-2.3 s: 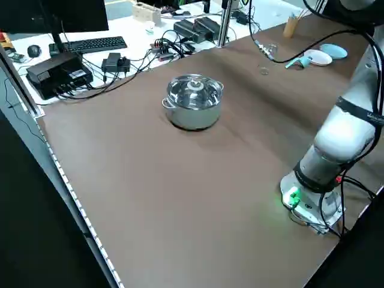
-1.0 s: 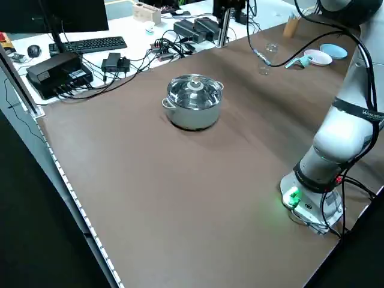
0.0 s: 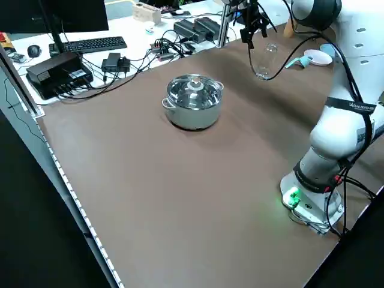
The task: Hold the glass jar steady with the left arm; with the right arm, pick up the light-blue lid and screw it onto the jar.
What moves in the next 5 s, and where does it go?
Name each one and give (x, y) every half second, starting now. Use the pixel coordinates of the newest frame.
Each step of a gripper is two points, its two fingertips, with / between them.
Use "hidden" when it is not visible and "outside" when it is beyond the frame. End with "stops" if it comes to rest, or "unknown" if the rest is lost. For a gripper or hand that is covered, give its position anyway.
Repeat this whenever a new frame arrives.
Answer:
left gripper: (251, 48)/(265, 37) (257, 46)/(268, 34) (264, 44)/(270, 31) (273, 46)/(272, 33) (279, 49)/(273, 36) (279, 51)/(272, 38) (278, 54)/(271, 40) (276, 57)/(268, 44) (274, 60)/(266, 47) stops

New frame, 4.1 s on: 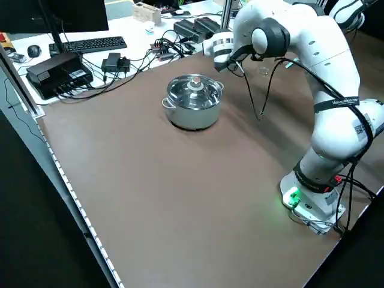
right gripper: outside outside outside outside (301, 36)/(312, 39) (300, 29)/(310, 33) (299, 23)/(309, 26) (297, 22)/(307, 25) (294, 22)/(304, 25) stops

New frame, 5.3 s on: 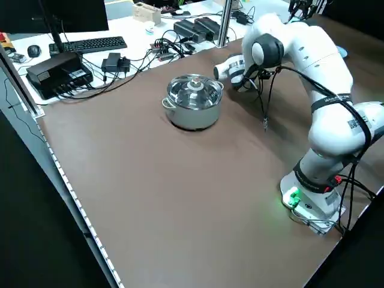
light-blue lid: (296, 21) (293, 21) (289, 22) (284, 24) hidden hidden hidden hidden hidden hidden hidden
right gripper: (291, 20)/(302, 23) (288, 20)/(299, 23) (284, 21)/(294, 24) (279, 22)/(290, 26) (277, 25)/(287, 29) (275, 29)/(286, 32) (275, 31)/(285, 35) (275, 32)/(286, 36) (276, 33)/(287, 37) (275, 34)/(286, 38) (273, 35)/(284, 39)

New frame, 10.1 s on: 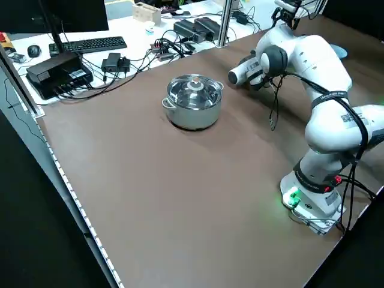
right gripper: (272, 27)/(288, 34) (279, 20)/(291, 26) (287, 13)/(293, 19) (285, 17)/(283, 25) (281, 23)/(279, 31) (278, 28)/(276, 37) (277, 31)/(275, 39) (277, 34)/(275, 41) (276, 36)/(275, 43) stops

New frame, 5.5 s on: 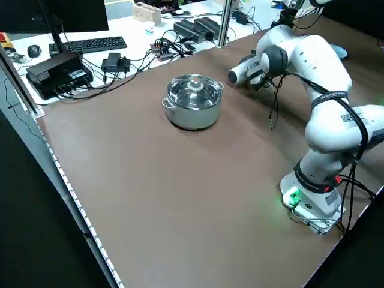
right gripper: (273, 37)/(279, 43) (272, 38)/(280, 42) (271, 39)/(281, 41) (271, 40)/(282, 41) (271, 41)/(282, 40) (269, 40)/(284, 38) (270, 37)/(287, 35) (280, 23)/(297, 23) (290, 12)/(305, 13) outside outside

